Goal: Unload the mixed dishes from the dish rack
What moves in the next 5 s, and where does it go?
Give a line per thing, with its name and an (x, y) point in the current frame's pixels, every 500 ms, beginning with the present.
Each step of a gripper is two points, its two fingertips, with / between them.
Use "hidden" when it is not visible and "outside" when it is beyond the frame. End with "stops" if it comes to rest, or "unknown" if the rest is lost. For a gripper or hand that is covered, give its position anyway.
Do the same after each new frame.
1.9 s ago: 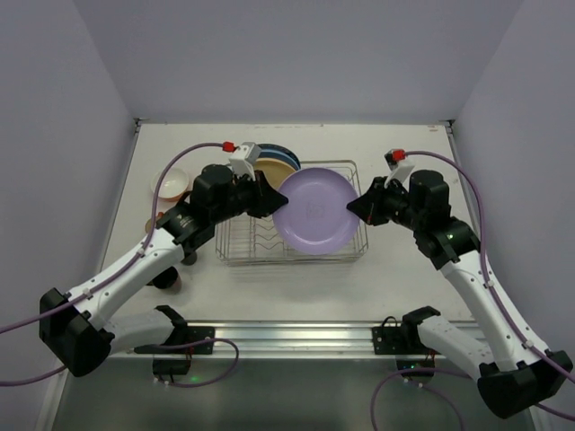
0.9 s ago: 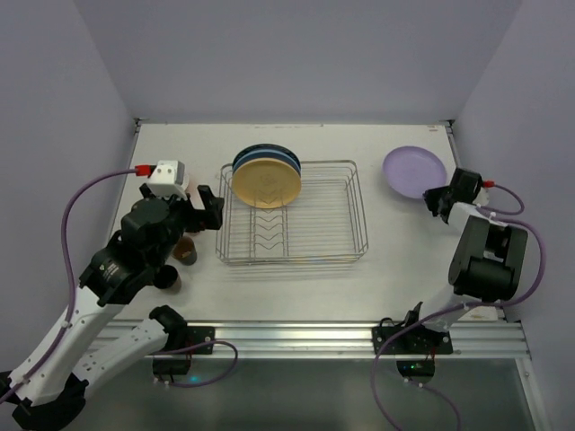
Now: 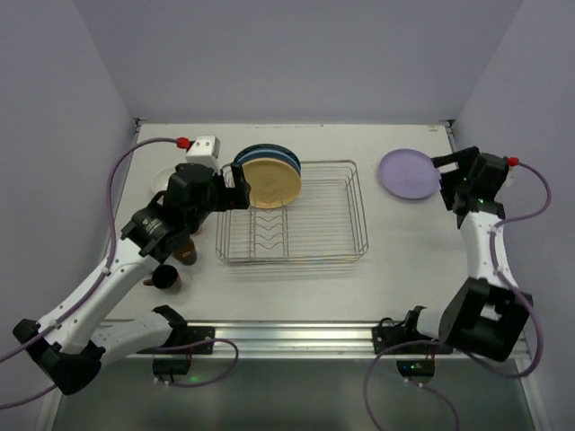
yellow plate: (266, 183) (266, 183) (266, 183) (266, 186) (266, 187) (268, 186) (271, 184) (273, 181) (292, 173) (318, 184) (326, 191)
robot's left gripper: (213, 186)/(248, 186) (240, 150)/(267, 168) (253, 154)/(271, 171) (258, 159)/(273, 174) (258, 171)/(269, 185) (259, 170)/(265, 179) (258, 169)/(259, 170) (256, 161)/(257, 164) (260, 153)/(262, 155) (296, 188)/(298, 189) (299, 194)/(301, 194)
robot's right gripper: (434, 160)/(442, 189) (393, 193)/(412, 201) (386, 202)/(409, 208) (382, 204)/(404, 209) (380, 205)/(401, 209) (379, 205)/(399, 208) (377, 205)/(396, 208) (377, 205)/(396, 207) (374, 201)/(390, 202) (352, 198)/(366, 197) (355, 197)/(358, 197)

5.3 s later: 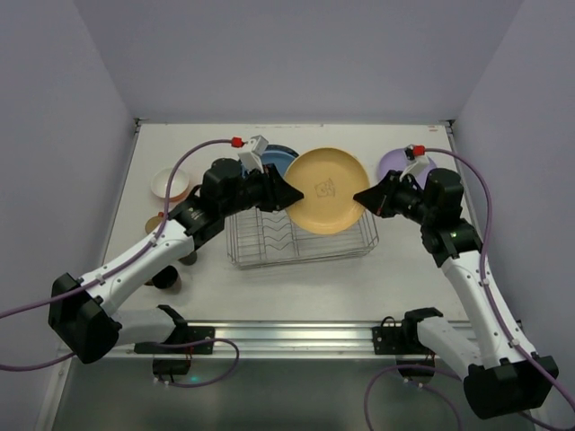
yellow plate: (325, 190) (396, 162) (419, 158) (410, 164) (409, 171) stops
robot's left gripper: (294, 194)/(302, 194) (224, 176)/(256, 180) (191, 209)/(225, 214) (195, 207)/(228, 213) (195, 207)/(229, 214) (203, 207)/(236, 214) (233, 163)/(266, 176) (256, 150)/(282, 170) (261, 151)/(283, 173) (266, 153)/(283, 175) (273, 158)/(281, 173)
robot's right gripper: (357, 195)/(358, 195) (414, 185)/(415, 187) (430, 179)/(431, 181) (422, 183)/(423, 185) (420, 180)/(426, 196) (419, 176)/(431, 195) (389, 163)/(412, 176) (383, 196)/(409, 202) (379, 203)/(404, 206) (376, 205)/(401, 207) (373, 207)/(397, 208)

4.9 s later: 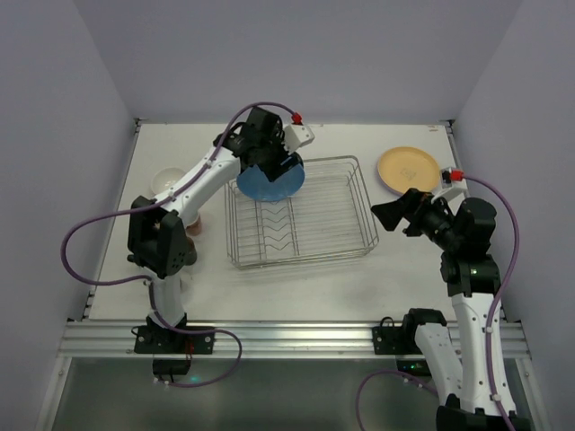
blue plate: (270, 180) (272, 181) (272, 179) (272, 172) (281, 171) (292, 178) (303, 187) (314, 197) (331, 188) (370, 176) (408, 164)
robot's left gripper: (272, 155)/(283, 174) (271, 161)/(275, 171) (273, 160)/(274, 164) (274, 158)/(274, 162) (282, 150)/(282, 154) (292, 150)/(295, 153) (291, 187)/(293, 187) (291, 190)/(294, 190) (254, 175)/(281, 174) (205, 193)/(238, 197) (203, 206)/(236, 214)
robot's right gripper: (374, 207)/(398, 208) (370, 208)/(393, 208) (367, 210)/(388, 209) (366, 211)/(386, 209) (366, 210)/(386, 208) (361, 200)/(374, 199) (353, 192)/(364, 191) (347, 191)/(348, 191) (366, 189)/(367, 190) (439, 186)/(440, 187) (433, 185)/(434, 186)

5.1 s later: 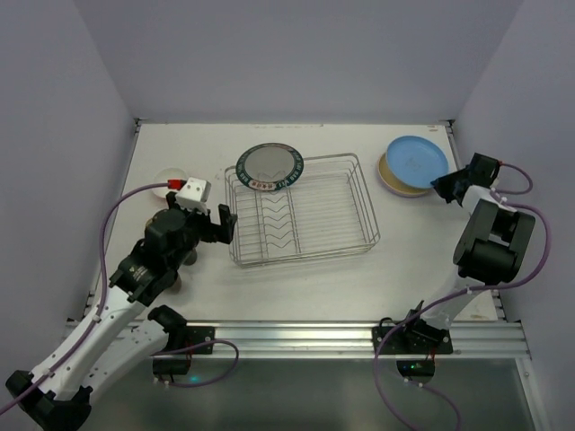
white plate with green lettered rim: (270, 167) (270, 167) (270, 167) (270, 167) (270, 167) (270, 167) (270, 167) (270, 167) (272, 168) (274, 164) (283, 152)
robot's left gripper: (203, 206)/(235, 215) (210, 207)/(241, 218) (214, 208)/(244, 220) (213, 208)/(244, 220) (211, 204)/(242, 214) (231, 158)/(263, 173) (251, 126)/(271, 152) (265, 150)/(268, 158) (270, 152)/(270, 153) (274, 147)/(274, 148) (271, 143)/(271, 144)
robot's right gripper: (434, 183)/(434, 184) (430, 185)/(430, 186) (426, 178)/(429, 186) (419, 168)/(432, 187) (405, 177)/(428, 196) (393, 171)/(417, 185) (384, 197)/(407, 205) (380, 207)/(402, 213) stops

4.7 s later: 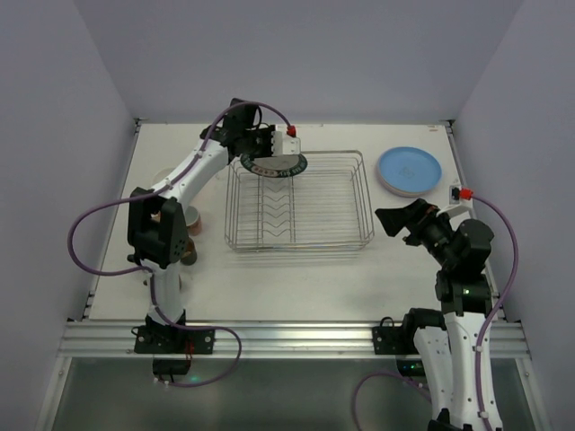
white plate with green lettered rim: (274, 163) (290, 144) (306, 125) (315, 180) (320, 189) (326, 193) (355, 187) (421, 167) (418, 173) (415, 173) (412, 172)
robot's left gripper: (274, 147)/(274, 148) (270, 137)/(270, 138) (284, 113)/(285, 114) (289, 181)/(290, 181) (295, 191)/(295, 191) (302, 202)/(302, 201) (274, 192)/(293, 183) (196, 194)/(224, 191) (194, 220)/(228, 225) (187, 218)/(222, 223) (186, 218)/(220, 223)
robot's right gripper: (378, 210)/(400, 215) (377, 210)/(398, 216) (373, 204)/(391, 208) (358, 197)/(368, 197) (360, 187)/(370, 189) (356, 197)/(356, 197) (375, 190)/(375, 190) (441, 184)/(441, 185) (438, 188)/(438, 189) (434, 189)/(435, 189) (431, 188)/(432, 190)

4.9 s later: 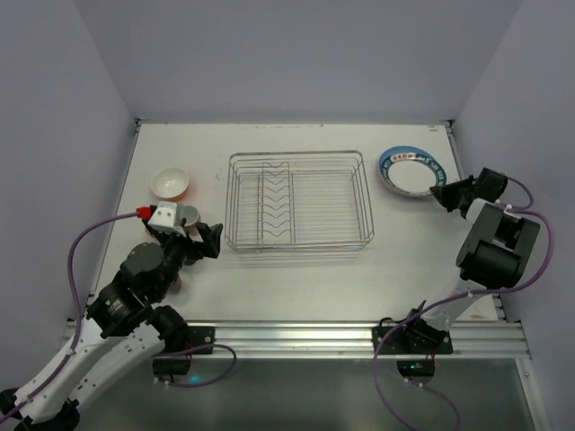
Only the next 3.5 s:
robot's left gripper: (187, 218)/(221, 223) (184, 218)/(218, 223) (178, 218)/(213, 221) (154, 219)/(190, 211) (119, 218)/(160, 213) (109, 235)/(150, 231) (107, 238)/(148, 233) (100, 238)/(142, 232)
robot's right gripper: (433, 188)/(433, 189) (426, 176)/(430, 192) (421, 174)/(432, 200) (396, 176)/(428, 184) (424, 228)/(463, 232) (436, 252)/(477, 254) (436, 253)/(478, 255) (430, 247)/(470, 248)

